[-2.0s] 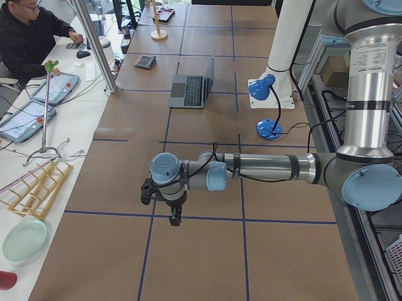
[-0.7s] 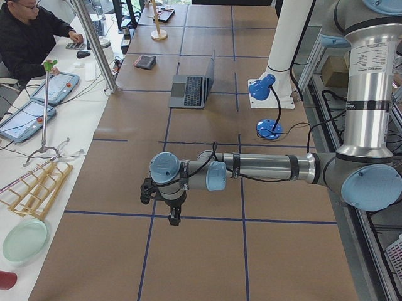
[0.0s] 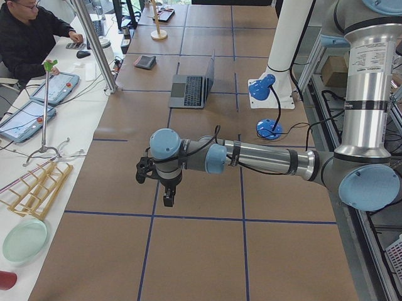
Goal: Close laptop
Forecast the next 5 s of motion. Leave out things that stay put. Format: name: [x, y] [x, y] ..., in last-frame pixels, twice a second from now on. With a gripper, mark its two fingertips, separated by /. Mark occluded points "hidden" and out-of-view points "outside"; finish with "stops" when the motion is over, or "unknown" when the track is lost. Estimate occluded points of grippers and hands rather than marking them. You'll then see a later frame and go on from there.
robot's left gripper: [171, 202]/[175, 181] [176, 153]/[178, 134] [191, 109]/[190, 92] [203, 79]/[201, 67] [211, 65]/[211, 64] [223, 65]/[222, 65] [226, 68]/[226, 68] [224, 73]/[224, 72] [223, 76]/[223, 76] [220, 77]/[220, 77] [213, 75]/[213, 75]
robot's right gripper: [208, 2]/outside outside outside [203, 2]/outside [201, 12]/[202, 11] [207, 21]/[207, 21] [217, 38]/[217, 38] [224, 51]/[224, 51] [226, 59]/[226, 59] [225, 61]/[225, 61] [220, 63]/[220, 63]

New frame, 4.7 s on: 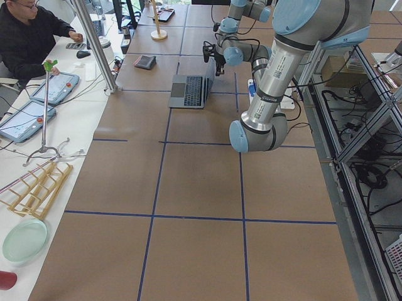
robot's left gripper: [217, 76]/[217, 76] [209, 75]/[209, 75] [199, 76]/[199, 76] [194, 78]/[194, 78] [189, 83]/[189, 83] [182, 87]/[182, 87] [179, 89]/[179, 88] [178, 91]/[178, 91] [177, 96]/[177, 96] [177, 98]/[177, 98] [177, 99]/[177, 99]
robot's right gripper: [223, 62]/[223, 62] [214, 63]/[214, 63] [200, 62]/[200, 62] [191, 66]/[191, 66] [187, 69]/[187, 69] [186, 70]/[186, 70] [183, 72]/[183, 72] [179, 78]/[179, 78] [174, 72]/[175, 72] [170, 66]/[174, 63] [168, 62]/[173, 59]

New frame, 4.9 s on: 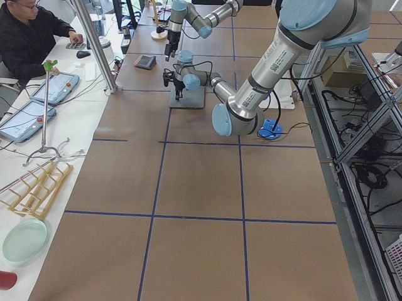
robot's left gripper: [177, 99]/[177, 99] [176, 98]/[175, 95] [173, 100]/[171, 88] [170, 108]/[172, 96] [163, 135]/[168, 122] [164, 179]/[170, 160] [166, 214]/[171, 192] [167, 220]/[172, 196] stops
robot's right gripper: [168, 63]/[174, 59] [168, 59]/[173, 56] [173, 49]/[177, 45] [187, 31]/[188, 24] [200, 14]/[198, 8] [204, 3]/outside [205, 3]/outside [207, 3]/outside stops

